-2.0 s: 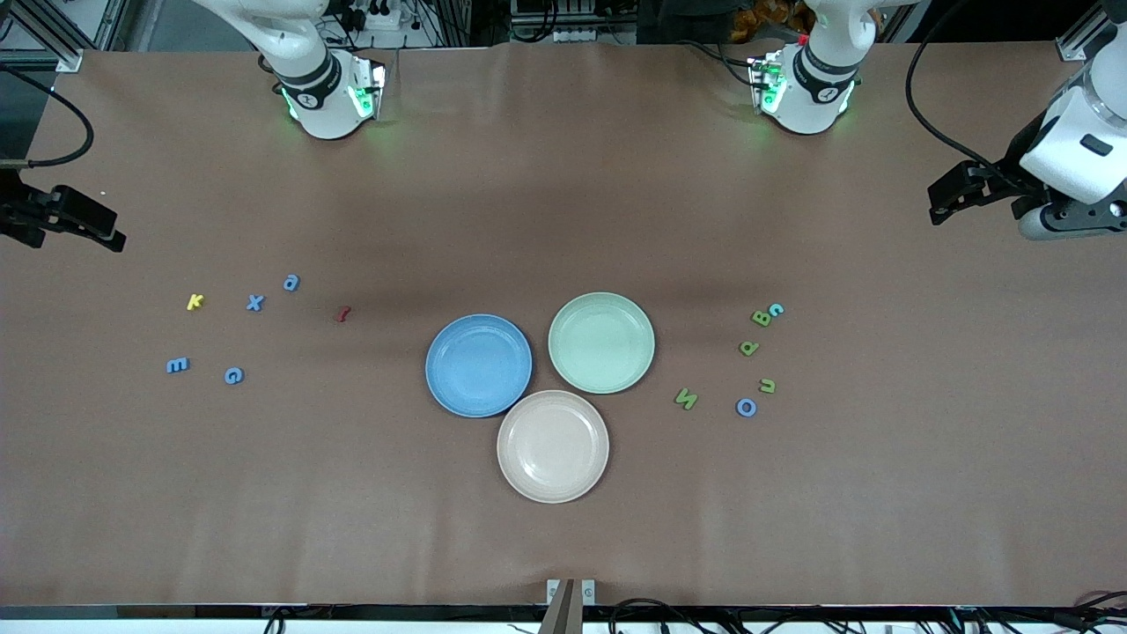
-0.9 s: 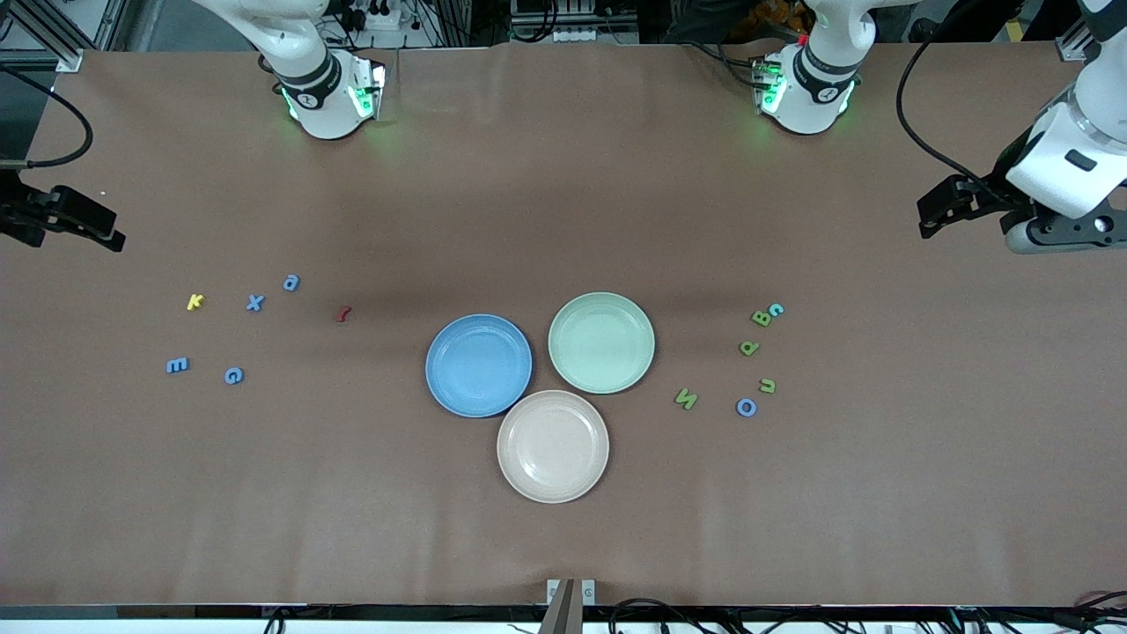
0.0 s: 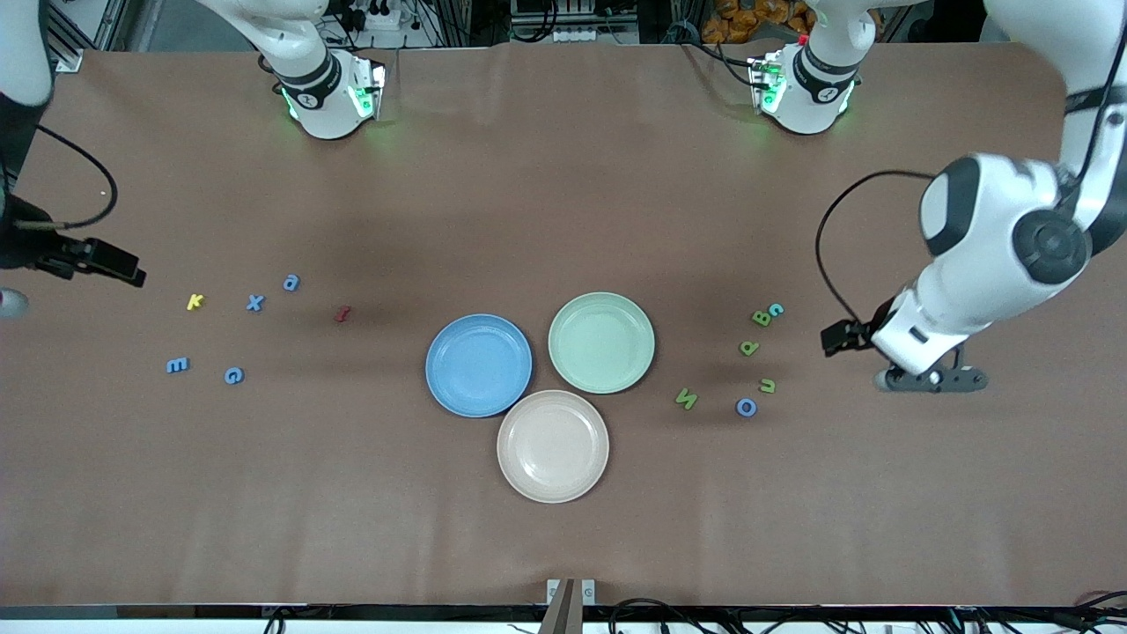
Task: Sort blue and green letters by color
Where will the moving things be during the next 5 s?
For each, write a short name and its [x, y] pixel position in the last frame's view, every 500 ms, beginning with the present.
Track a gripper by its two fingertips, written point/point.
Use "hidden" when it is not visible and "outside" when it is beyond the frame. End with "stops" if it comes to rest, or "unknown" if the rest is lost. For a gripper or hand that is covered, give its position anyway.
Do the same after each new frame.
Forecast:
blue letter X: [255, 303] [255, 303] [255, 303] [255, 303] [255, 303] [254, 304] [250, 307] [246, 310] [278, 325] [332, 347] [387, 360]
robot's left gripper: [829, 352]/[885, 352] [796, 394]/[847, 394] [776, 401]/[822, 402] [764, 391]/[806, 393] [762, 388]/[802, 393] [761, 389]/[799, 393] [760, 388]/[794, 392] [768, 391]/[783, 392] [756, 398]/[770, 400] [677, 380]/[690, 381] [616, 345]/[630, 344]
robot's right gripper: [76, 272]/[140, 279] [133, 313]/[185, 321] [182, 316]/[227, 323] [208, 306]/[249, 313] [227, 297]/[266, 304] [240, 293]/[270, 298] [249, 295]/[264, 298] [250, 296]/[263, 298] [223, 313]/[237, 317] [297, 341]/[311, 347] [394, 347]/[410, 352]

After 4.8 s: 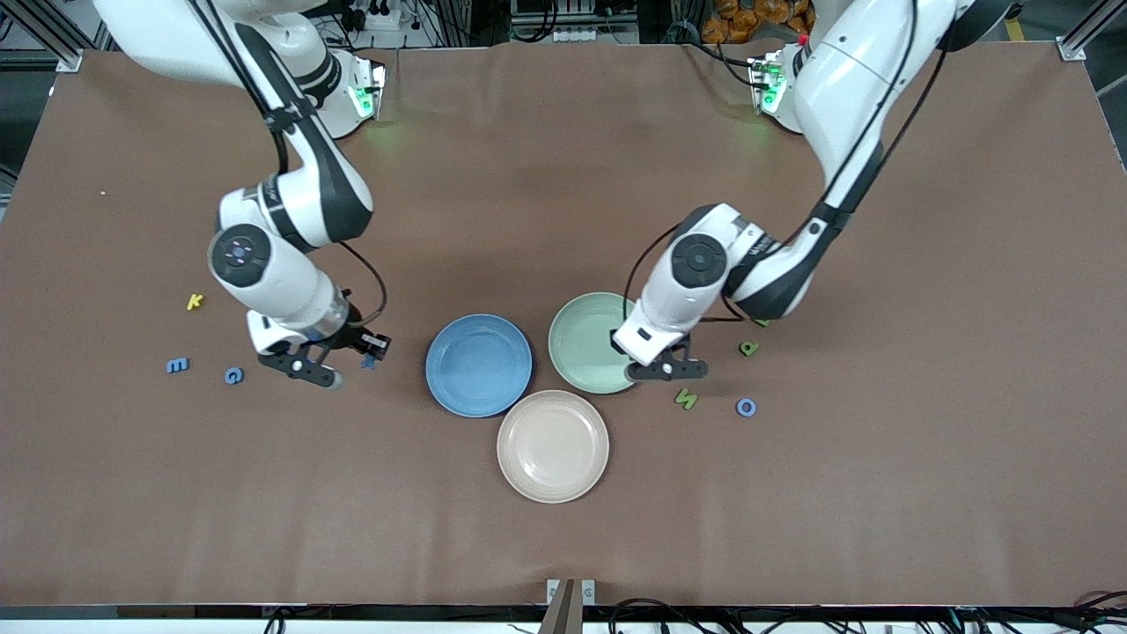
blue letter X: [368, 361] [424, 359] [480, 358] stops
robot's left gripper: [631, 355]/[645, 355] [604, 345]/[636, 342] [674, 371]/[724, 376] [725, 350]/[770, 370] [739, 342]/[779, 368] [742, 341]/[776, 363] [739, 337]/[768, 356] [738, 336]/[765, 354] [737, 339]/[758, 353] [737, 349]/[748, 355] [674, 349]/[688, 353]
robot's right gripper: [365, 349]/[380, 354] [447, 342]/[462, 347] [443, 348]/[476, 361] [369, 367]/[411, 388] [238, 384]/[280, 401] [218, 329]/[262, 337] [238, 282]/[281, 289] [258, 262]/[298, 268] [275, 266]/[315, 271] [278, 269]/[316, 274] [282, 273]/[314, 277]

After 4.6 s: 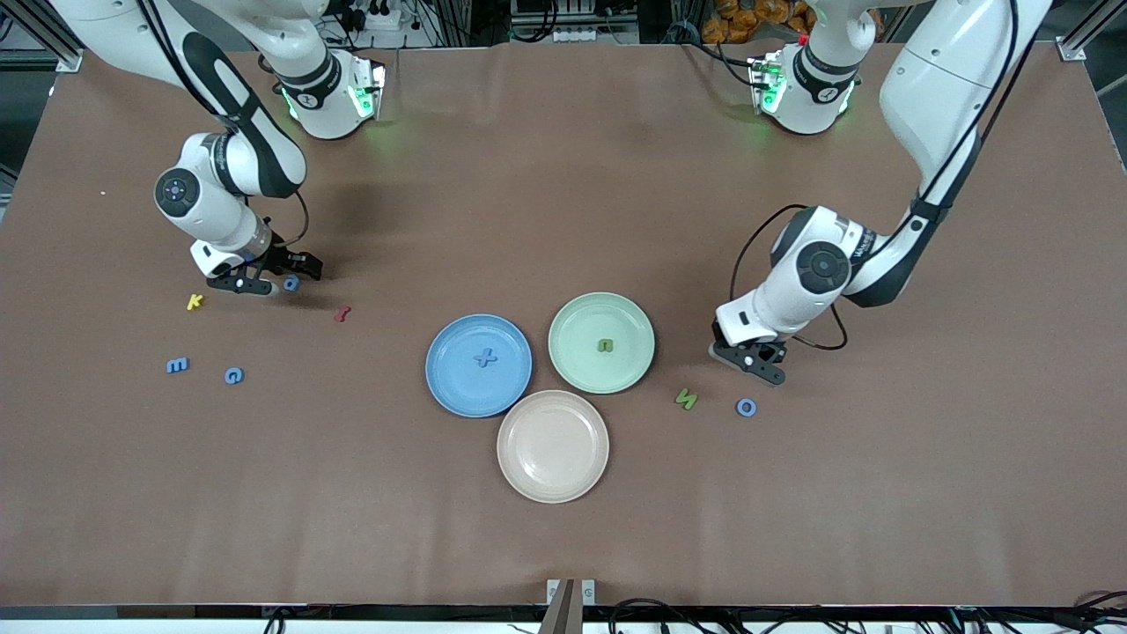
blue lowercase letter g: [291, 282] [291, 283] [291, 285] [286, 290] [281, 296] [275, 302] [330, 318] [394, 334] [457, 351] [508, 368] [512, 370]
robot's left gripper: [724, 352]/[736, 358] [651, 342]/[665, 346] [608, 331]/[637, 333] [661, 341]/[711, 347] [715, 332]/[764, 343] [744, 324]/[789, 341] [740, 314]/[781, 333] [741, 311]/[775, 328] [739, 311]/[771, 326] [742, 313]/[766, 324] [753, 318]/[768, 325]
robot's right gripper: [279, 271]/[316, 275] [286, 275]/[310, 279] [291, 278]/[303, 280] [289, 280]/[301, 282] [285, 285]/[298, 287] [276, 293]/[289, 295] [309, 322]/[322, 324] [382, 336]/[395, 337] [455, 343]/[469, 344] [462, 346]/[494, 349] [392, 349]/[436, 359]

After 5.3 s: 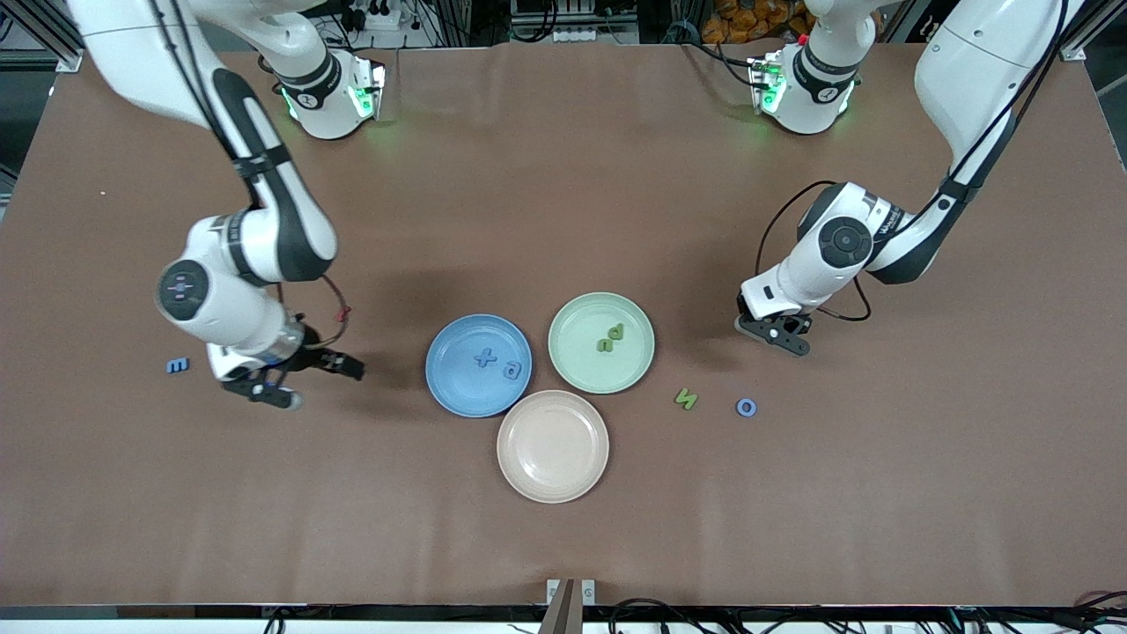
blue capital letter G: hidden [234, 375] [234, 375] hidden hidden hidden hidden hidden [474, 366] stops
robot's left gripper: [748, 323]/[763, 331] [662, 336]/[679, 341] [610, 357]/[648, 368] [652, 400]/[699, 419] [678, 419]/[712, 439] [677, 413]/[707, 431] [672, 399]/[699, 416] [673, 397]/[695, 411] [677, 398]/[691, 406] [657, 379]/[673, 386] [588, 332]/[605, 335]
robot's right gripper: [316, 363]/[357, 375] [212, 370]/[255, 375] [200, 376]/[243, 379] [213, 375]/[252, 377] [220, 378]/[236, 378] [216, 381]/[232, 382] [301, 386]/[317, 390] [404, 362]/[420, 366] [450, 359]/[470, 364] [383, 361]/[427, 375] [245, 384]/[290, 396]

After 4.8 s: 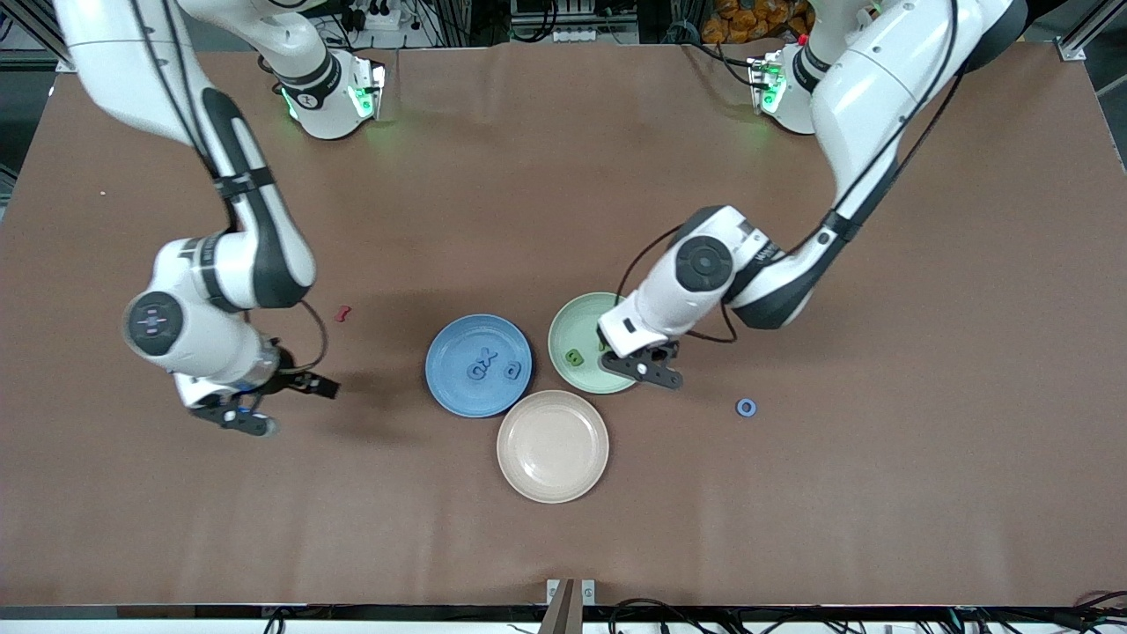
robot's left gripper: [612, 350]/[629, 355] [577, 325]/[613, 332] [633, 365]/[687, 368] [756, 374]/[820, 365] [849, 331]/[919, 327] [946, 283]/[1019, 274] [960, 262]/[1034, 251] [976, 258]/[1050, 245] [975, 255]/[1049, 242] [977, 255]/[1051, 242] [964, 254]/[1039, 242]
robot's right gripper: [285, 379]/[330, 393] [179, 378]/[226, 386] [144, 365]/[192, 364] [150, 361]/[197, 358] [153, 365]/[198, 362] [167, 368]/[189, 367] [163, 370]/[183, 369] [187, 393]/[206, 394] [306, 404]/[325, 408] [400, 386]/[419, 390] [447, 360]/[473, 366]

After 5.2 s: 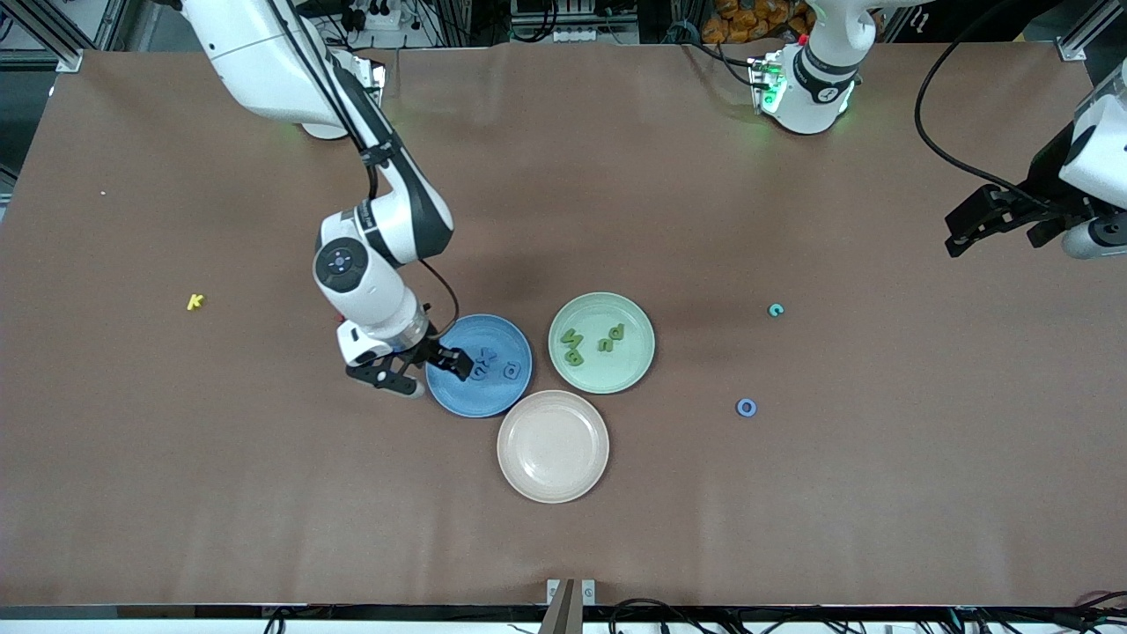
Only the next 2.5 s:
robot's right gripper: [423, 364]/[462, 376] [299, 392]/[343, 405] [161, 370]/[211, 381] [71, 286]/[134, 298] outside/[61, 218] [9, 226]/[81, 238]

